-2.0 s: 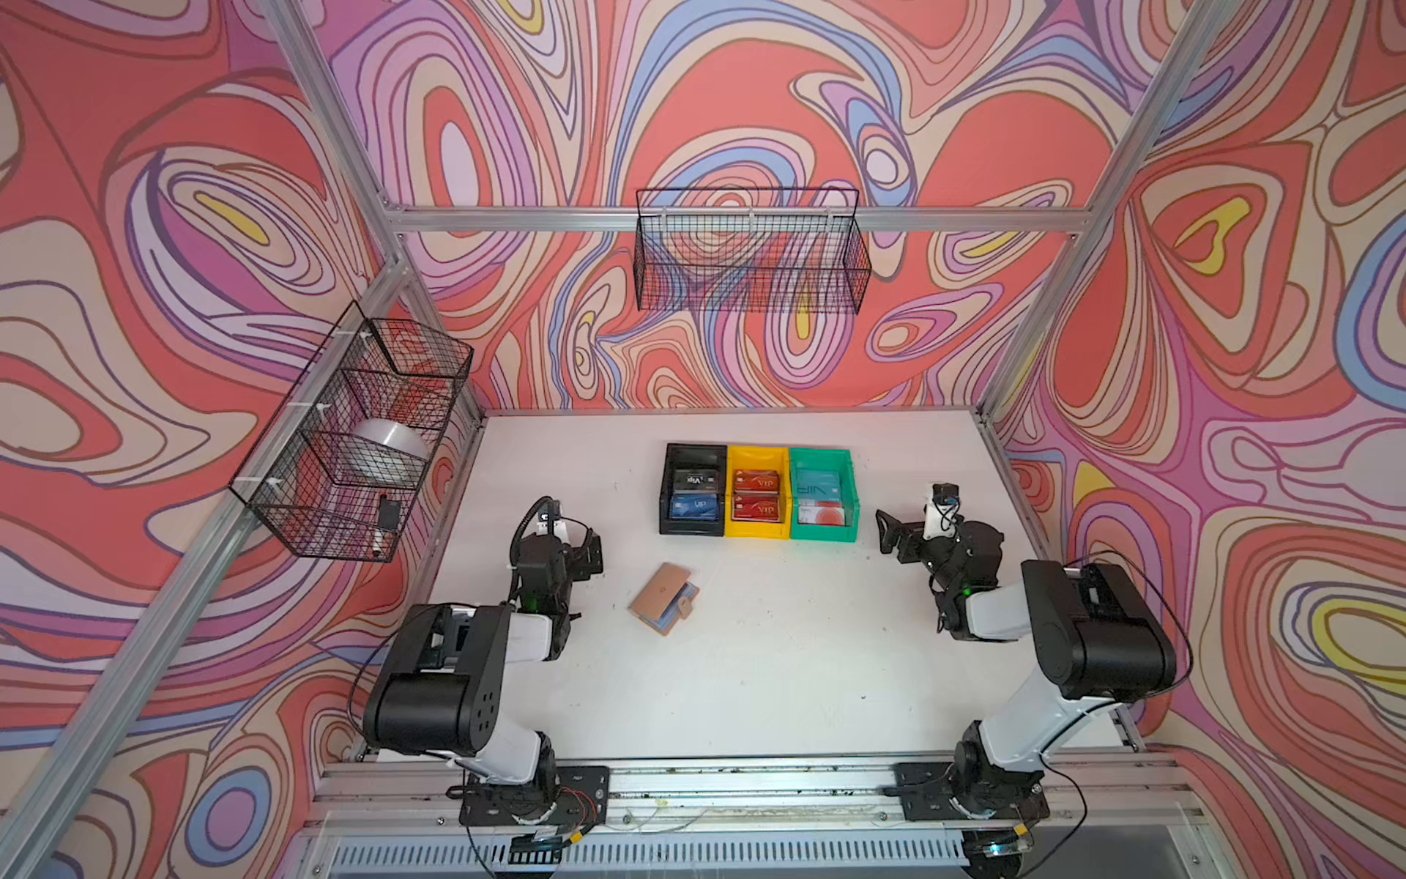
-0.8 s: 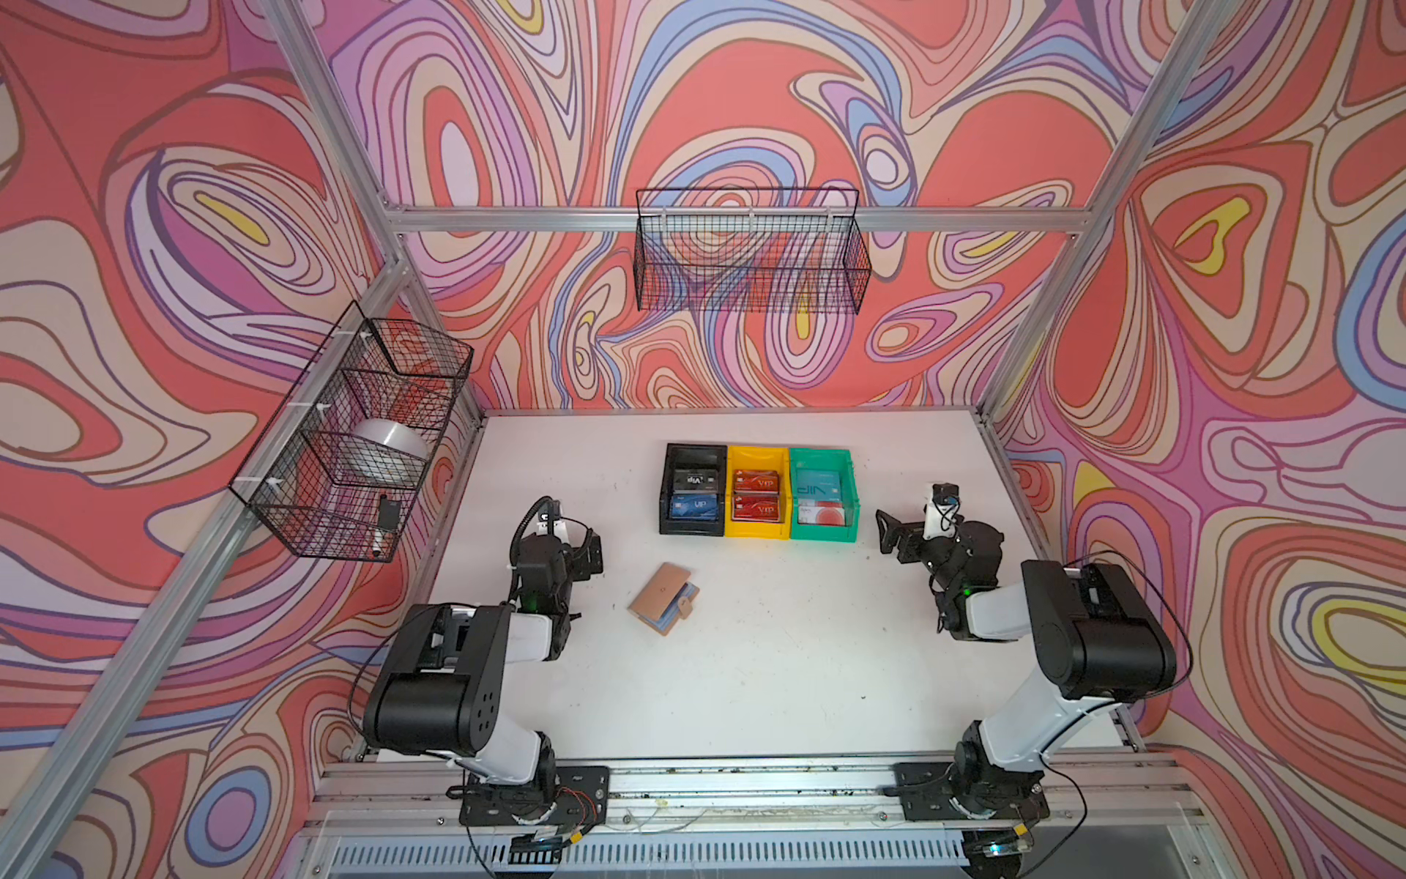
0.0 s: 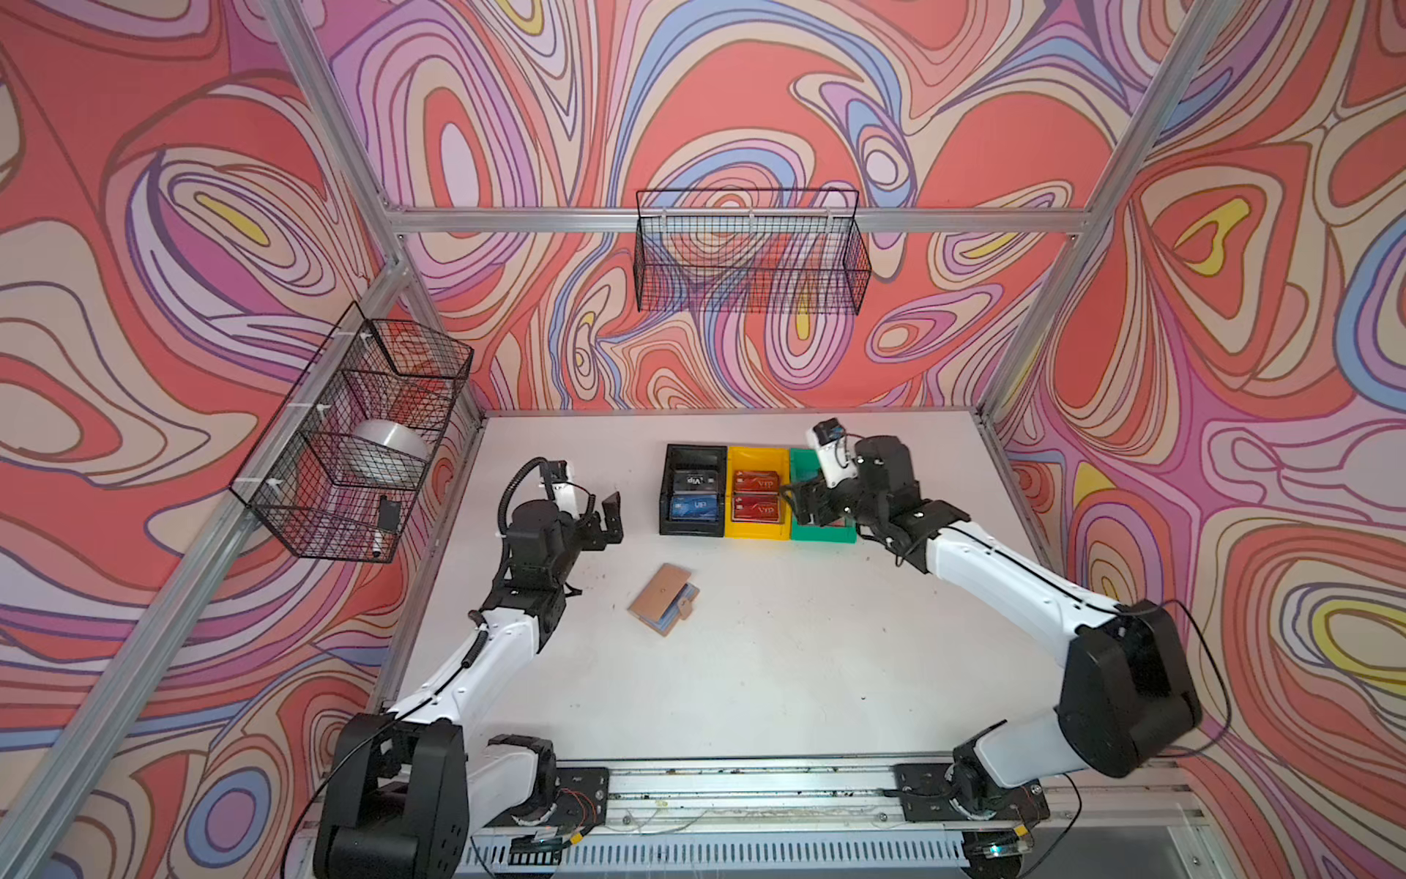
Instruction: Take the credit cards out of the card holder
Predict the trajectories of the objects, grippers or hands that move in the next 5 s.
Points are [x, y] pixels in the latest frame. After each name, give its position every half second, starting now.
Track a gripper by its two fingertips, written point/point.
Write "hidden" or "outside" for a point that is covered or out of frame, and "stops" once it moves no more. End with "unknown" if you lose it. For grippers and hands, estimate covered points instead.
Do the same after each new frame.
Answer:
robot's left gripper: [566, 495]/[618, 494] [594, 562]/[641, 554] [596, 581]/[638, 565] [581, 591]/[615, 564] [581, 587]/[611, 561] [596, 588]/[617, 567] stops
robot's right gripper: [782, 488]/[818, 472] [717, 579]/[743, 562] [696, 583]/[721, 565] [658, 582]/[681, 563] [630, 590]/[649, 575] [624, 588]/[639, 577] [625, 591]/[640, 580] [625, 591]/[640, 579] [625, 590]/[640, 578] [625, 588]/[641, 575] [626, 572]/[643, 559]

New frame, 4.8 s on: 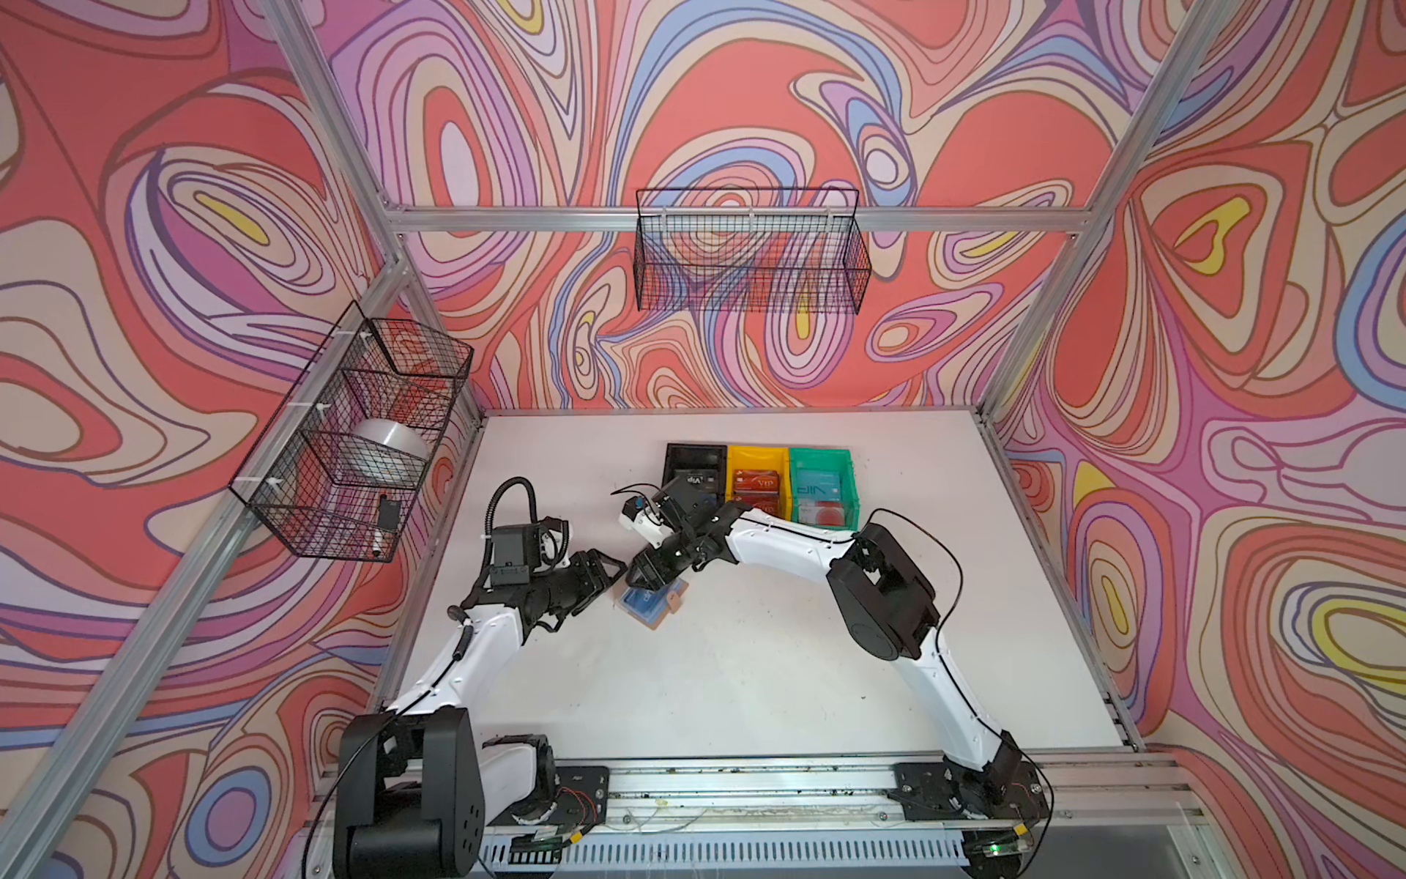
robot's left gripper: [607, 583]/[625, 567] [606, 594]/[624, 578] [607, 597]/[623, 582] [614, 592]/[619, 588] [616, 595]/[617, 595] [607, 597]/[613, 590] [588, 571]/[597, 564] [617, 587]/[623, 580] [628, 588]/[634, 581] stops
robot's right gripper: [628, 582]/[645, 569] [622, 565]/[639, 552] [623, 566]/[639, 553] [635, 583]/[651, 570] [660, 600]/[674, 587] [666, 600]/[679, 587] [669, 602]/[682, 589] [671, 600]/[683, 589] [688, 596]/[699, 585] stops

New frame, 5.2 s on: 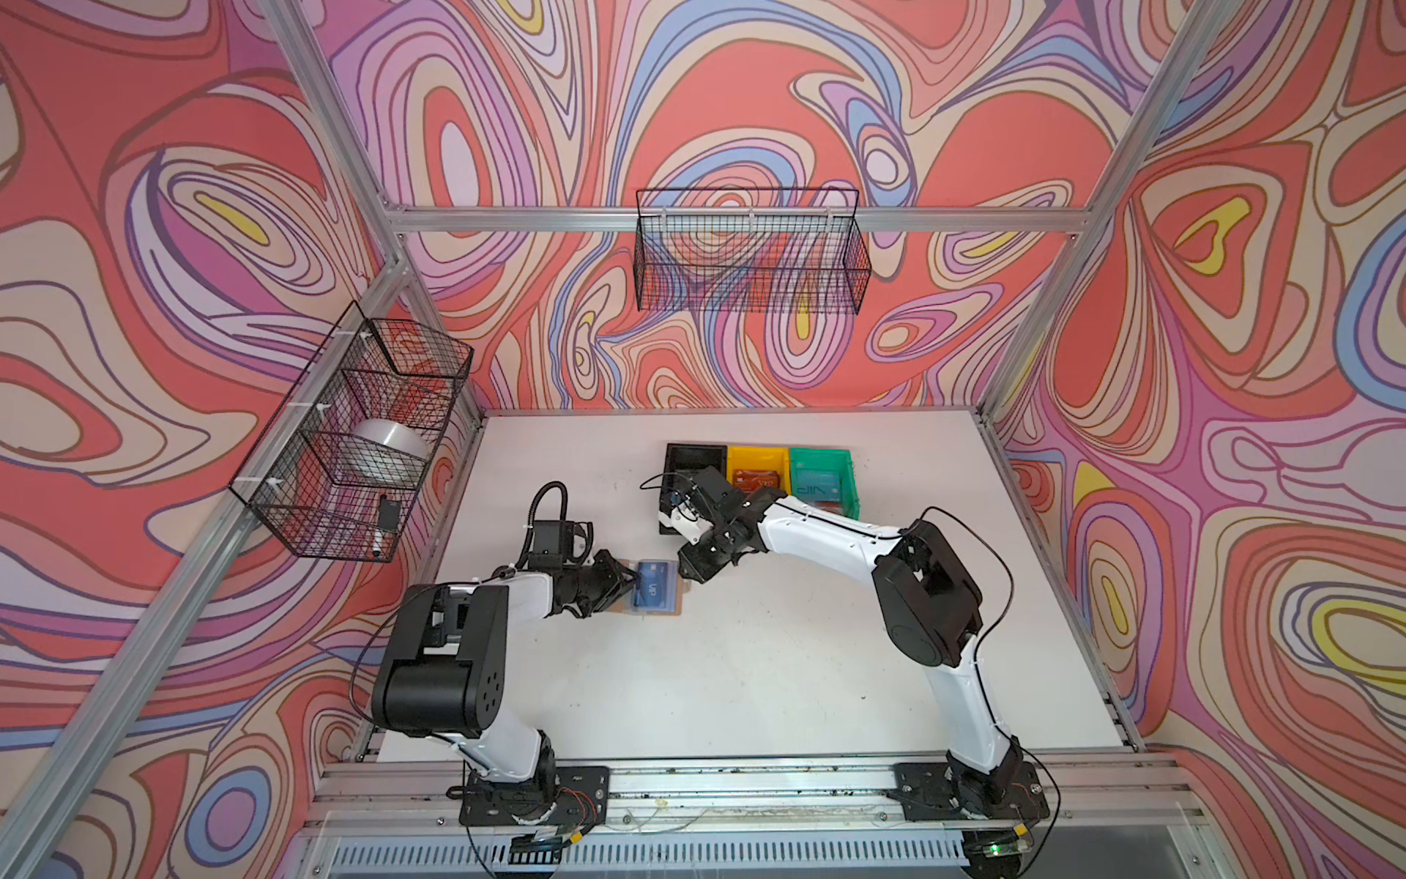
robot's right gripper: [681, 574]/[690, 567] [659, 568]/[668, 562] [649, 577]/[661, 569] [645, 579]/[656, 571] [659, 589]/[666, 584] [661, 586]/[667, 582] stops

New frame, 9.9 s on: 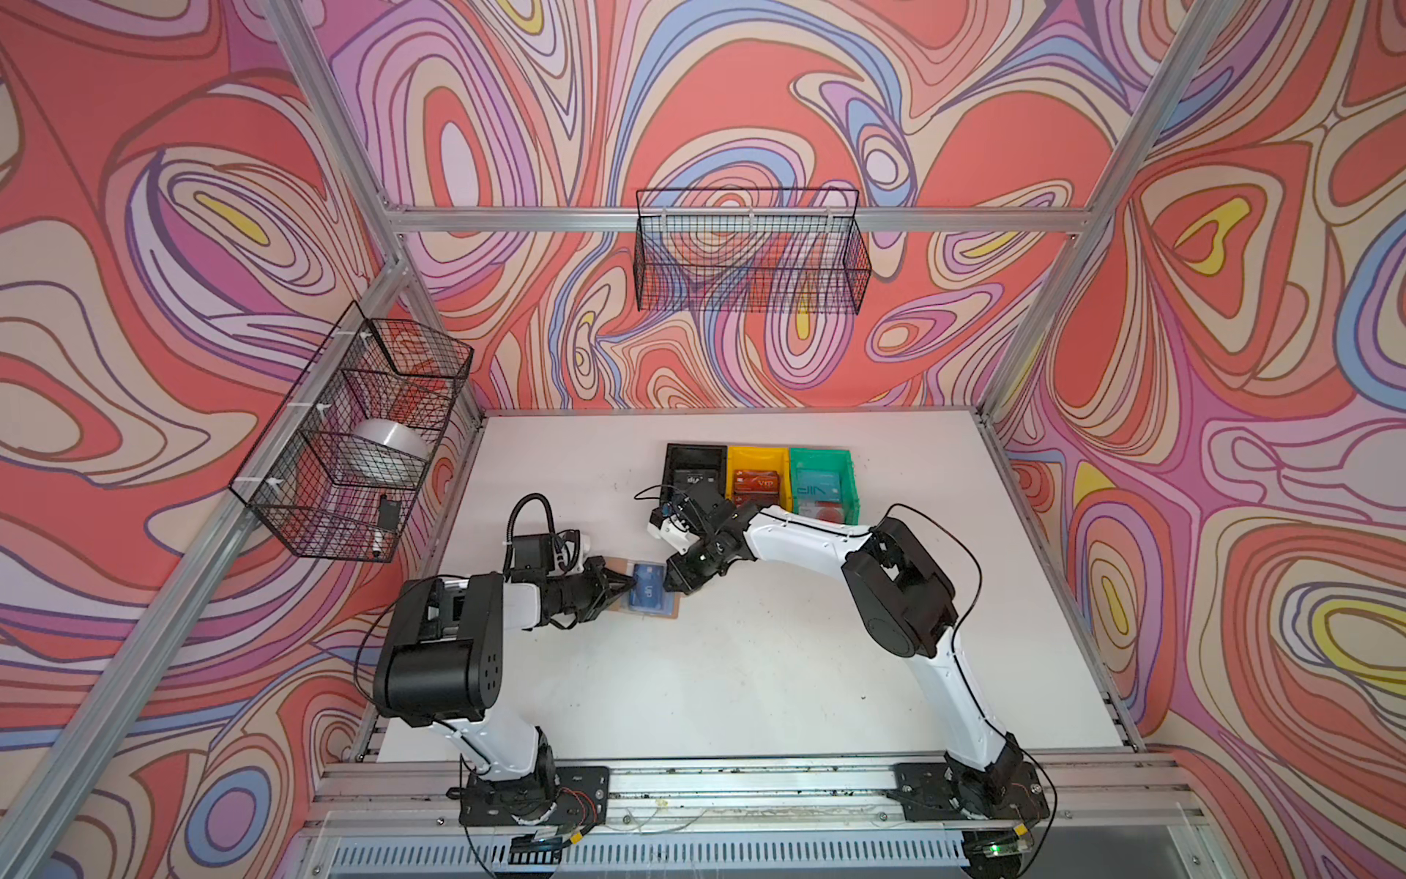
tan card holder: [639, 587] [638, 588] [637, 590] [637, 591] [637, 591] [637, 591] [637, 592] [637, 595] [637, 599] [647, 602] [669, 599]
robot's right gripper: [667, 590]/[672, 587] [665, 591]/[670, 588] [665, 591]/[670, 588] [665, 591]/[670, 588] [665, 591]/[670, 588] [666, 592]/[670, 588] [668, 591]/[672, 588] [673, 592]/[678, 589] [674, 593]/[679, 589] [682, 593]/[687, 589] [703, 588]/[711, 583]

